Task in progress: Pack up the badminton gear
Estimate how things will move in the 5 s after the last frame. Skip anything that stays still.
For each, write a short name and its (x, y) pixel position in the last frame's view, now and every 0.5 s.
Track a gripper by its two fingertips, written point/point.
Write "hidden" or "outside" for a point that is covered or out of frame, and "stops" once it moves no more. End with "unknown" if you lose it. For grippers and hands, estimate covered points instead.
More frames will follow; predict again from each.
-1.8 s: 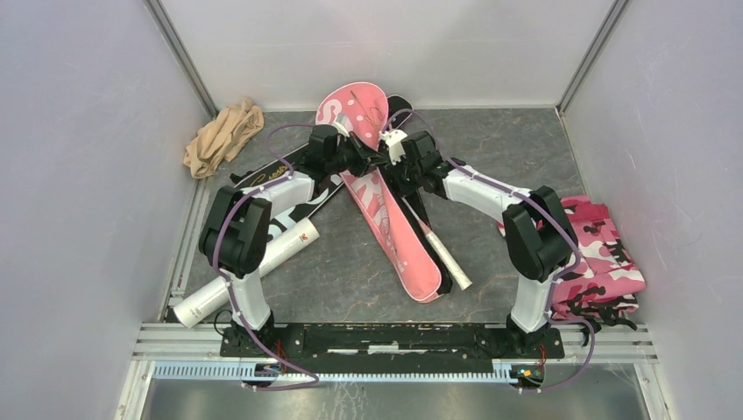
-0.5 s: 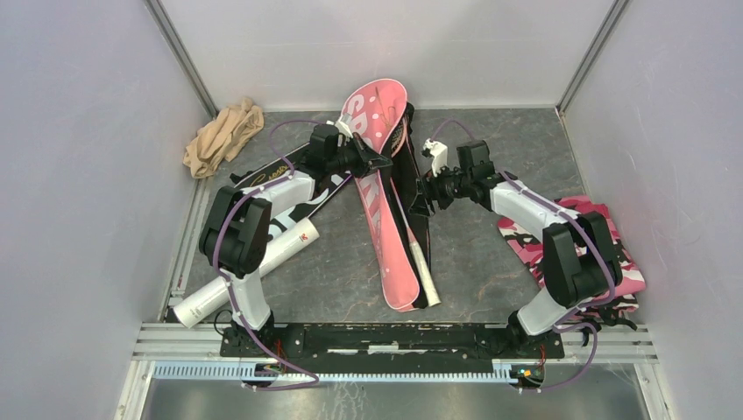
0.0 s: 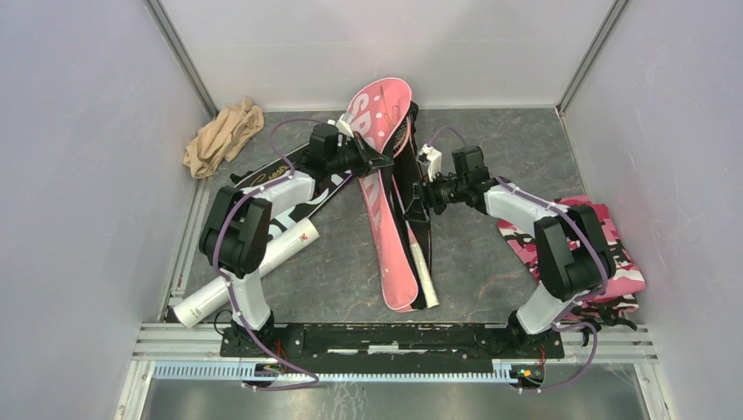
robot's right gripper: (404, 217)/(414, 206) (399, 223)/(400, 222) (399, 218)/(399, 218) (394, 207)/(394, 207) (391, 209)/(394, 209) (400, 208)/(408, 203) (396, 229)/(402, 225) (394, 224)/(395, 224) (386, 222)/(387, 222) (382, 223)/(391, 219) (409, 204)/(423, 193)

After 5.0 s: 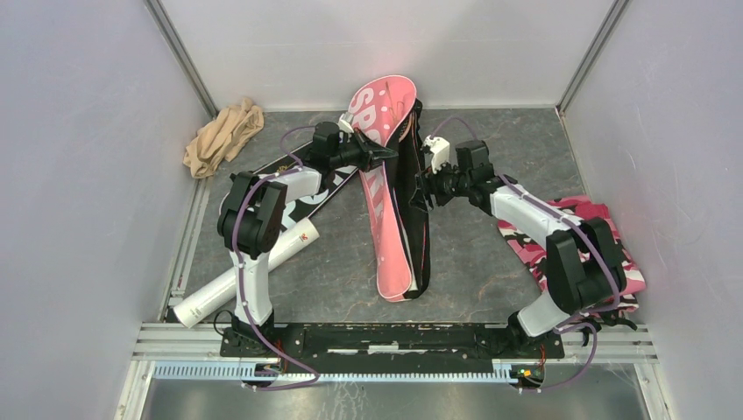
pink racket bag: (392, 181) (395, 180) (400, 179) (417, 177) (422, 190) (428, 190) (433, 188) stops
badminton racket with white grip: (397, 186) (398, 186) (401, 185) (413, 182) (413, 191) hidden hidden hidden hidden hidden hidden
robot's left gripper: (397, 155)/(397, 155) (398, 153)/(398, 153) (398, 152)/(398, 152) (405, 146)/(405, 146) (414, 164)/(415, 164) (421, 172)/(433, 174) (408, 179)/(429, 187) (416, 196)/(443, 209) (411, 199)/(439, 210) (412, 199)/(440, 210) (420, 196)/(448, 208)
robot's right gripper: (411, 203)/(425, 191) (418, 195)/(432, 186) (430, 185)/(430, 185) (437, 177)/(437, 177) (433, 190)/(433, 190) (430, 187)/(430, 187) (439, 188)/(439, 188) (440, 177)/(440, 177) stops

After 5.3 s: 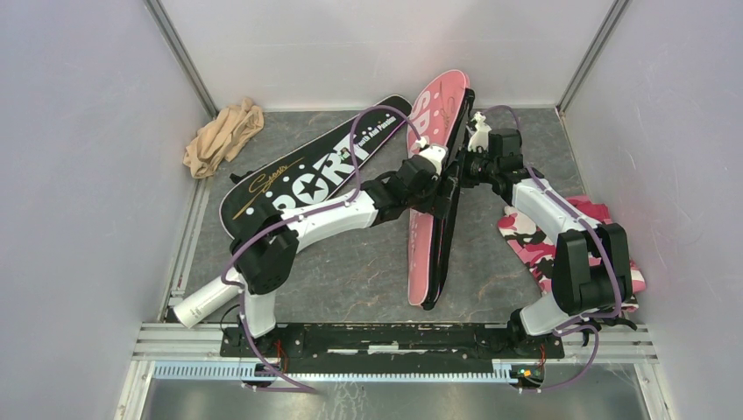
pink racket bag: (437, 183) (428, 185) (404, 194) (384, 208) (377, 221) (376, 222) (378, 221) stops
robot's left gripper: (420, 193)/(449, 204) (431, 197)/(432, 198) (400, 202)/(400, 202) (375, 205)/(375, 205) (374, 215)/(374, 215) (374, 217)/(374, 217) stops
robot's right gripper: (439, 178)/(439, 178) (437, 178)/(439, 178) (443, 163)/(463, 150) (467, 167)/(489, 138) (476, 170)/(496, 141) (478, 178)/(496, 149) (488, 176)/(505, 147) (498, 170)/(513, 140) (500, 171)/(507, 142) (498, 171)/(502, 143) (494, 171)/(495, 156)

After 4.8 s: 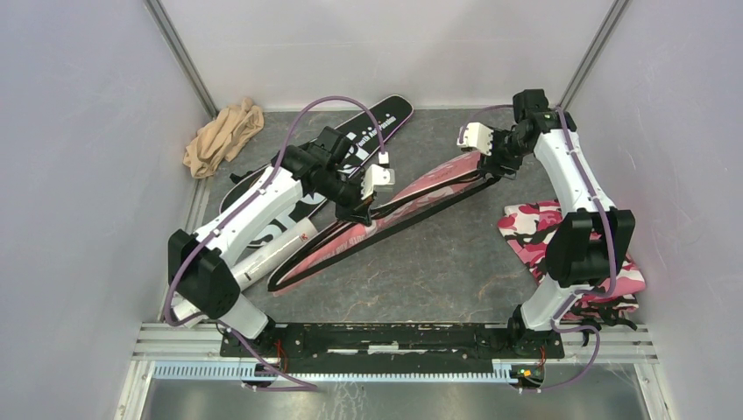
pink racket bag: (382, 218) (386, 220) (391, 223) (396, 220) (414, 212) (420, 206) stops
robot's left gripper: (371, 223)/(371, 223) (369, 214)/(369, 215) (386, 172)/(387, 191) (427, 171)/(436, 190) (468, 158)/(478, 171) (507, 194)/(517, 204) (516, 191)/(527, 198) (520, 186)/(531, 191) (518, 183)/(527, 186) (520, 180)/(522, 181) (522, 183)/(522, 183)
robot's right gripper: (495, 174)/(497, 153) (495, 166)/(495, 166) (506, 180)/(506, 180) (515, 186)/(515, 186) (538, 186)/(538, 186) (539, 193)/(539, 193) (538, 193)/(538, 193) (538, 192)/(538, 192) stops

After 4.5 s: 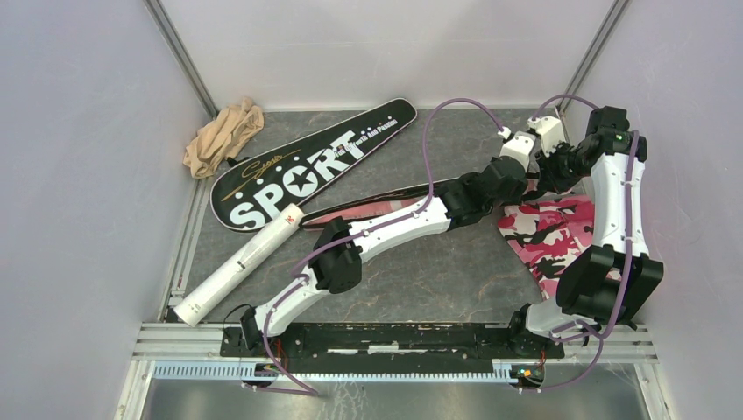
pink racket bag: (420, 202) (420, 203) (420, 204) (422, 203) (425, 202) (430, 194) (433, 188) (432, 188) (432, 189) (432, 196) (430, 198)
robot's left gripper: (520, 180)/(522, 181) (522, 183)/(522, 183) (514, 186)/(514, 186) (497, 187)/(497, 187) (469, 190)/(469, 190) (412, 194)/(412, 194) (407, 178)/(420, 194) (423, 165)/(431, 191) (430, 184)/(430, 184) stops
robot's right gripper: (539, 186)/(539, 186) (539, 187)/(539, 187) (539, 190)/(539, 190) (540, 191)/(540, 191) (542, 190)/(542, 190) (548, 191)/(548, 191) (548, 191)/(548, 191) (548, 192)/(548, 192) (539, 191)/(541, 189) (501, 195)/(511, 178) (493, 199)/(500, 183)

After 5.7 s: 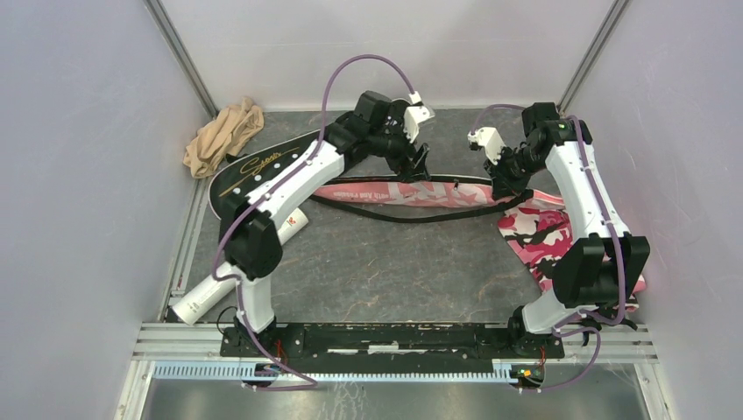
robot's left gripper: (418, 158)/(430, 178) (426, 186)/(439, 192) (452, 191)/(463, 193) (461, 186)/(467, 186) (460, 185)/(467, 183) (460, 185)/(461, 185) (459, 187)/(459, 187) (456, 184)/(460, 183) (455, 183)/(461, 183) (454, 181)/(461, 182) (458, 175)/(466, 176)

